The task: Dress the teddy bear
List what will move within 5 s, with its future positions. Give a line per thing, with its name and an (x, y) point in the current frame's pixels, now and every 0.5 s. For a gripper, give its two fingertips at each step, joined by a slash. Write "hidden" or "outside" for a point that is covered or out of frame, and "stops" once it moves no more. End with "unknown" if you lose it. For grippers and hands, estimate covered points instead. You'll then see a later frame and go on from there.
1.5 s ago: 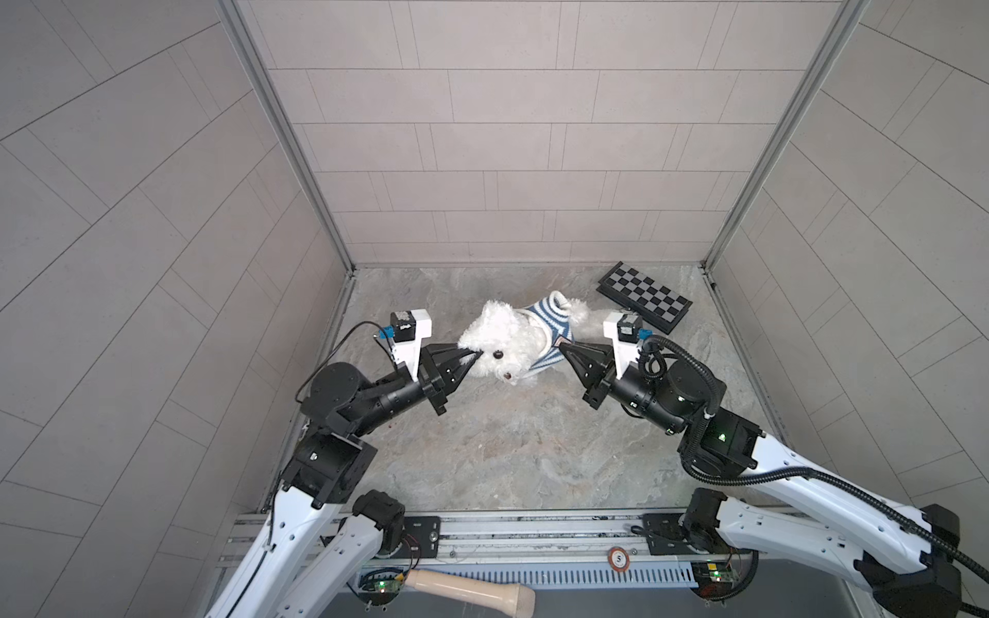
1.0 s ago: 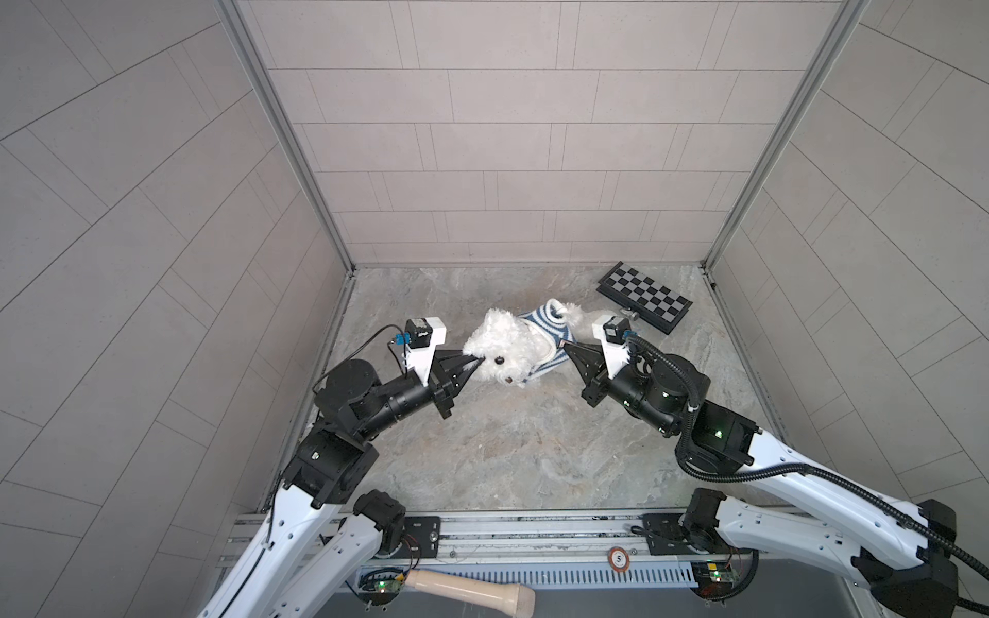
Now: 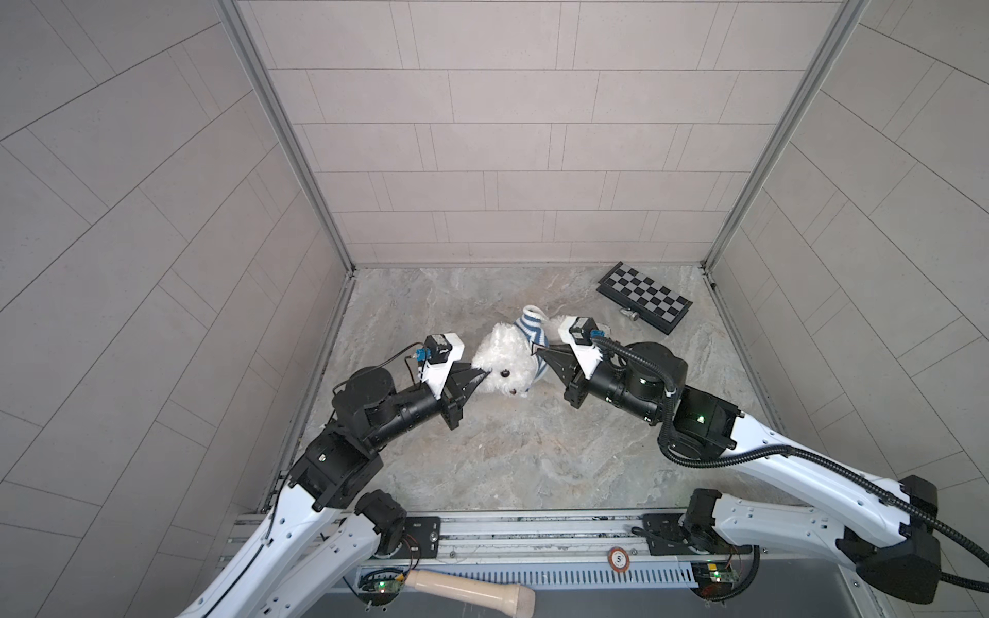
white teddy bear: (530, 352) (532, 354) (534, 356) (534, 357) (531, 359) (529, 360) (526, 360) (526, 358) (532, 359) (534, 366) (527, 383)
blue and white striped sweater: (535, 337) (541, 344) (547, 352) (547, 354) (545, 356) (542, 357) (536, 358) (547, 352) (560, 351) (558, 358) (546, 378)
left gripper: (488, 371)/(488, 374) (486, 371)/(486, 375) (483, 371)/(483, 375) (484, 373)/(484, 377) (485, 375)/(485, 379) (485, 375)/(485, 380) (484, 375)/(484, 380) (482, 377)/(482, 382) (486, 382)/(486, 386) (488, 390)/(488, 394) (486, 398)/(486, 402)
right gripper: (535, 345)/(535, 349) (553, 353)/(551, 361) (571, 362)/(567, 372) (566, 361)/(562, 376) (563, 353)/(558, 373) (554, 349)/(552, 369) (544, 354)/(543, 366) (563, 349)/(561, 357) (580, 343)/(579, 350) (577, 345)/(577, 350) (564, 345)/(564, 350)

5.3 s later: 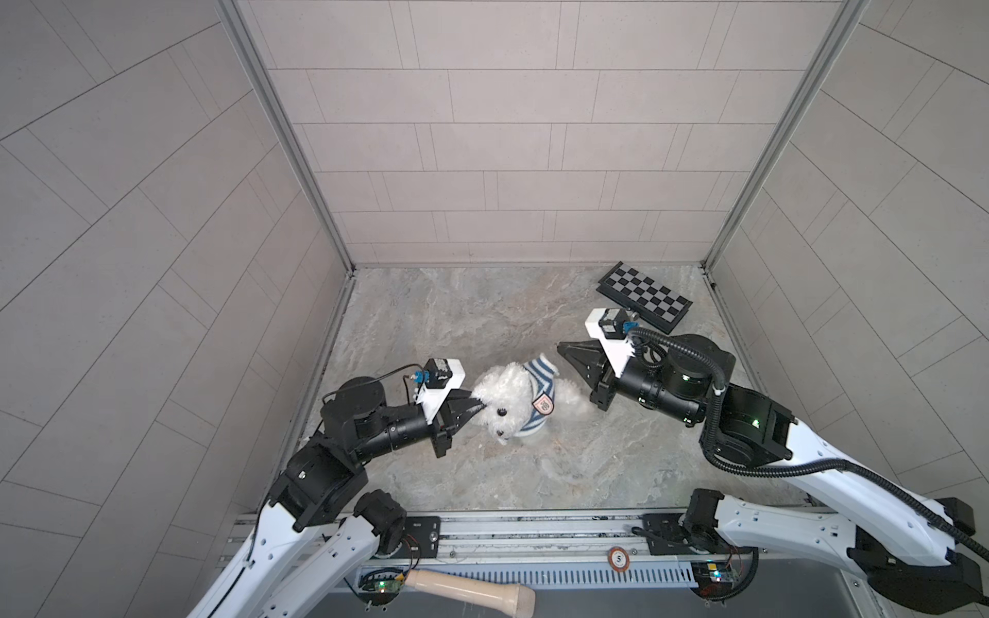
white teddy bear: (522, 399) (517, 395) (498, 357) (502, 356) (519, 385) (527, 397) (525, 396) (524, 396) (524, 396) (527, 395) (533, 394)
blue and white striped sweater: (538, 396) (535, 392) (514, 345) (513, 347) (527, 381) (530, 388) stops
left gripper: (485, 402)/(485, 406) (483, 398)/(483, 403) (488, 360)/(491, 365) (521, 373)/(526, 377) (537, 385)/(544, 393) (531, 363)/(537, 377) (524, 369)/(526, 381) (517, 375)/(515, 384) (516, 375)/(514, 386) (519, 373)/(516, 383) (523, 368)/(521, 377)
right gripper: (558, 343)/(558, 348) (565, 345)/(554, 367) (605, 339)/(586, 356) (631, 344)/(625, 360) (612, 372)/(622, 394) (582, 397)/(595, 417) (560, 399)/(571, 415) (539, 400)/(547, 414) (541, 398)/(549, 411) (545, 401)/(552, 414) (551, 409)/(556, 422)

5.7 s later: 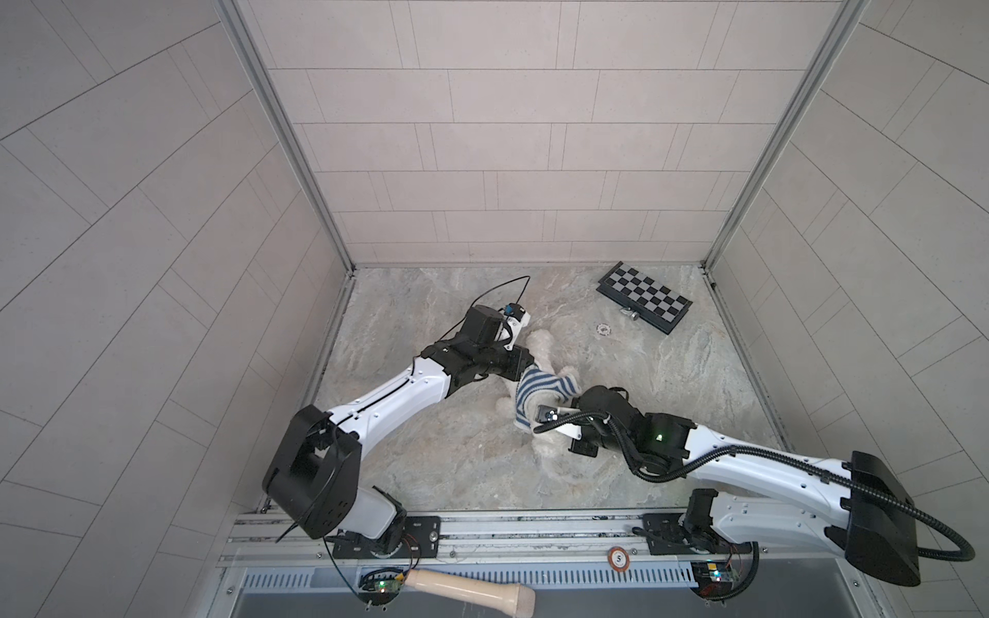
white teddy bear: (541, 392) (543, 390) (545, 388) (547, 386) (547, 374) (546, 360) (546, 348) (546, 347) (547, 346) (553, 341) (554, 343)
blue and white striped sweater: (542, 392) (542, 387) (541, 382) (541, 377) (540, 365) (542, 350) (546, 337) stops
left gripper: (530, 362)/(529, 368) (521, 359)/(520, 365) (513, 357)/(512, 362) (504, 355)/(504, 358) (507, 354)/(507, 358) (506, 355)/(506, 360) (508, 356)/(508, 362) (523, 352)/(523, 360) (521, 354)/(521, 360) (512, 365)/(512, 369) (507, 357)/(507, 362)
right gripper: (559, 420)/(562, 434) (566, 417)/(569, 430) (573, 413)/(576, 426) (579, 409)/(583, 422) (583, 387)/(583, 394) (583, 371)/(581, 376) (581, 362)/(579, 366) (579, 362)/(578, 366) (582, 360)/(581, 365) (590, 354)/(590, 358) (585, 353)/(585, 358)

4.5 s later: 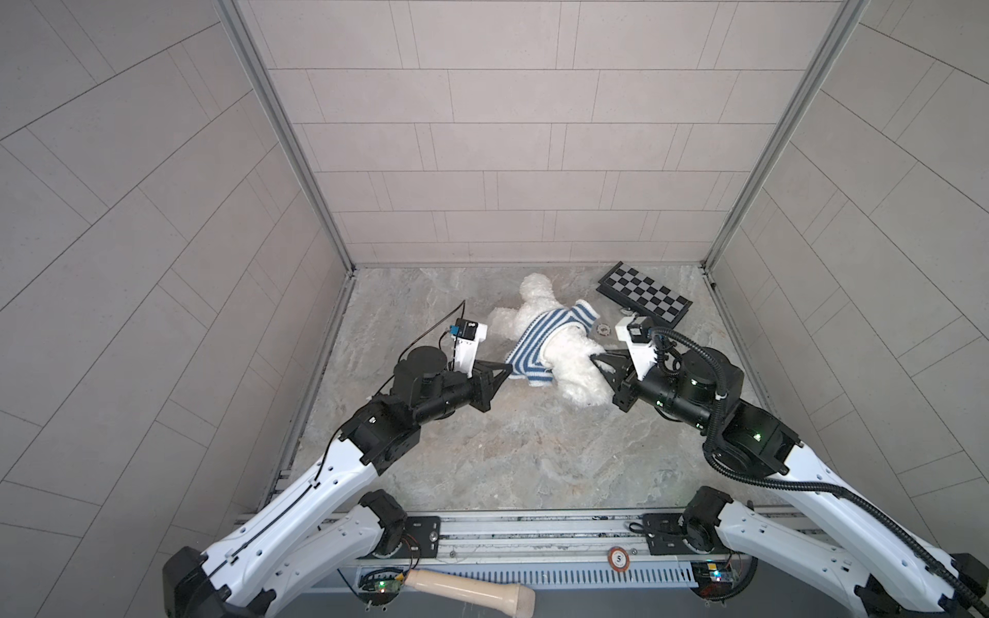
blue and white striped sweater: (547, 340) (544, 338) (541, 336) (545, 327) (552, 316) (552, 317) (553, 318) (544, 323) (546, 330) (558, 337) (568, 344)
left gripper: (512, 365)/(512, 369) (507, 357)/(507, 362) (502, 349)/(502, 354) (486, 347)/(497, 357) (497, 371)/(527, 396) (540, 348)/(572, 391) (557, 337)/(583, 381) (552, 347)/(566, 376) (539, 346)/(544, 364) (523, 334)/(523, 347) (514, 329)/(510, 338)
right gripper: (590, 354)/(590, 358) (585, 353)/(585, 358) (580, 353)/(580, 357) (581, 342)/(581, 347) (583, 327)/(583, 331) (579, 330)/(579, 334) (576, 333)/(576, 338) (571, 331)/(571, 335) (581, 335)/(576, 348) (601, 346)/(589, 372) (614, 349)/(599, 379)

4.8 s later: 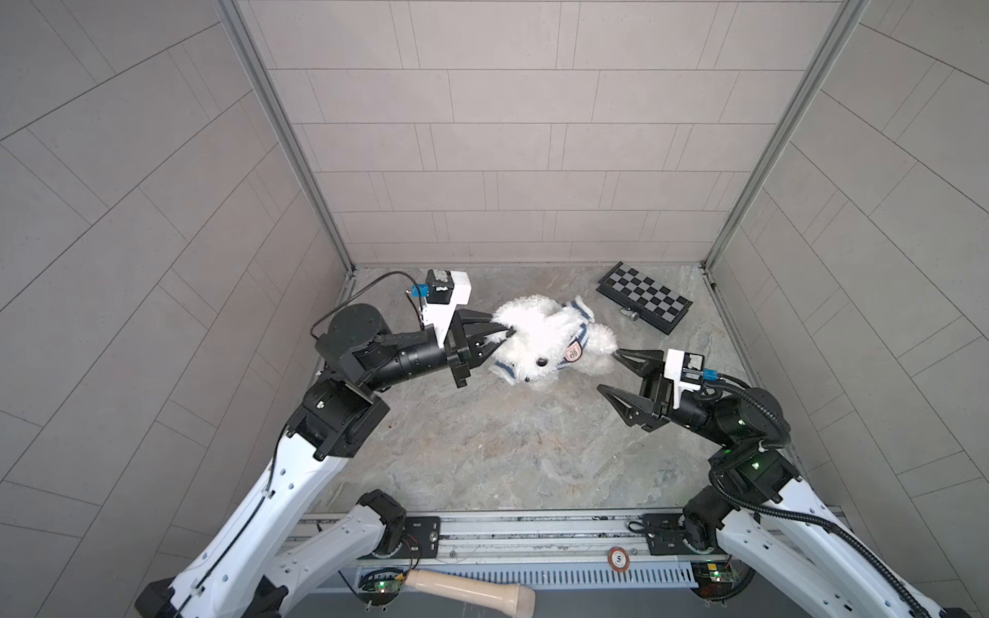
white teddy bear: (549, 340) (551, 348) (553, 349) (552, 358) (563, 359) (571, 358) (571, 358) (570, 358) (573, 349) (575, 340) (575, 337)
blue and white striped sweater: (566, 341) (571, 348) (574, 349) (569, 357) (568, 358) (568, 358) (567, 360) (566, 363) (559, 353) (551, 342) (547, 339)
left gripper: (513, 328)/(510, 337) (514, 331)/(511, 341) (511, 319)/(519, 343) (501, 335)/(518, 364) (502, 333)/(527, 365) (508, 331)/(534, 362) (518, 339)/(536, 364) (529, 348)/(538, 366) (525, 350)/(532, 364) (522, 353)/(526, 361) (520, 354)/(523, 360)
right gripper: (613, 352)/(596, 386) (615, 345)/(603, 368) (615, 339)/(605, 349) (596, 337)/(590, 345) (587, 339)/(581, 347) (584, 340)/(578, 349) (583, 341)/(577, 350) (583, 341)/(576, 351) (577, 347)/(573, 355) (572, 353)/(569, 360) (569, 355)/(566, 362)

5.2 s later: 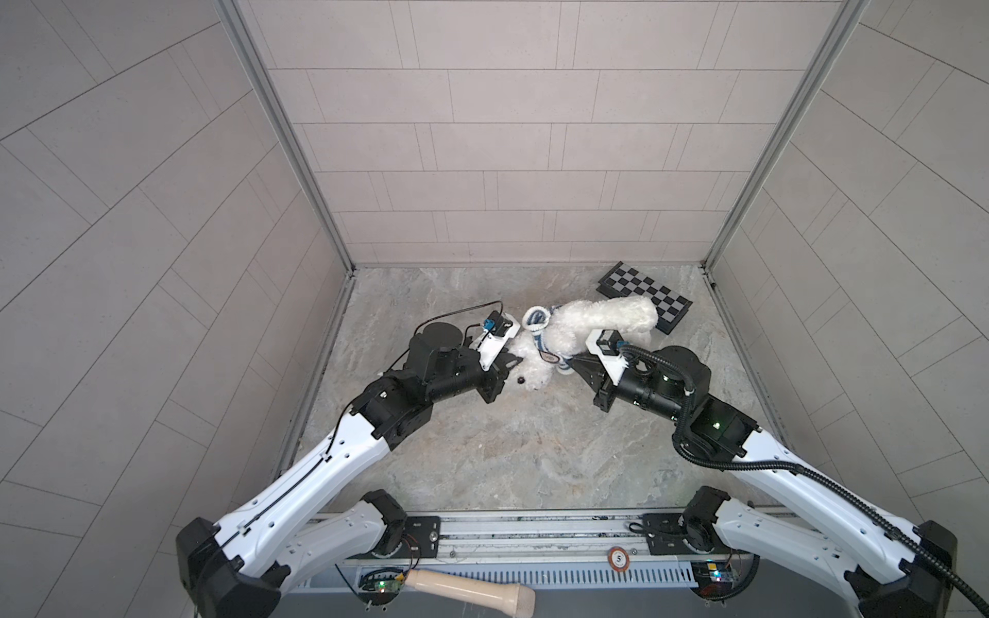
white teddy bear: (573, 337) (571, 346) (565, 351) (562, 355) (560, 358) (559, 361) (559, 364) (560, 368) (553, 371) (555, 373) (547, 377)
blue and white striped sweater: (546, 340) (546, 346) (542, 351) (537, 353) (539, 358) (543, 363) (548, 368) (556, 369) (539, 374) (549, 373) (551, 376)
left gripper: (519, 354)/(522, 360) (519, 358)/(522, 364) (518, 367)/(521, 373) (515, 372)/(518, 378) (516, 385)/(520, 392) (519, 401)/(522, 410) (520, 414)/(523, 424) (517, 416)/(520, 426) (512, 420)/(515, 430) (512, 421)/(515, 431) (506, 414)/(511, 427)
right gripper: (569, 355)/(566, 362) (563, 362)/(560, 368) (551, 361)/(547, 367) (530, 364)/(524, 371) (534, 357)/(530, 364) (546, 348)/(543, 353) (562, 342)/(561, 346) (587, 352)/(585, 357) (553, 366)/(552, 371) (575, 360)/(573, 364) (583, 360)/(577, 373)

